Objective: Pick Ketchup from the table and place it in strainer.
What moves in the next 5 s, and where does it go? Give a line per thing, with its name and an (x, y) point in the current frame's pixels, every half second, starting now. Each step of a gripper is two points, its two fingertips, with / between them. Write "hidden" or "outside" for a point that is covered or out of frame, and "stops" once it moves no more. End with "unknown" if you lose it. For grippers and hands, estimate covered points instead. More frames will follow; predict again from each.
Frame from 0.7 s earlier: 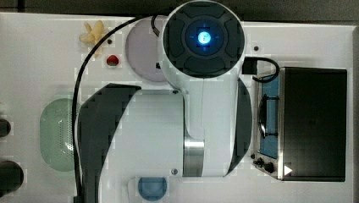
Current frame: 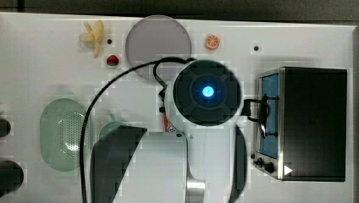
red ketchup bottle: (172, 125) hidden hidden (172, 125) (172, 125) (173, 125) (174, 122) (140, 125) (104, 129) (70, 133) (66, 138)
gripper: (200, 130)/(173, 105) (191, 127)/(162, 118) (188, 119)/(161, 121) (187, 127)/(163, 130) (186, 125)/(163, 128) (183, 125)/(166, 127) (186, 128)/(167, 130) (168, 116)/(144, 120) (112, 136)/(91, 139) (76, 141)/(55, 141) (70, 150)/(48, 148)

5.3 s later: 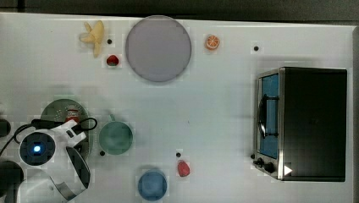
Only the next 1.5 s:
gripper: (75, 148)/(48, 145) (77, 126)/(47, 121) (128, 96)/(98, 78) (242, 105)/(219, 73)

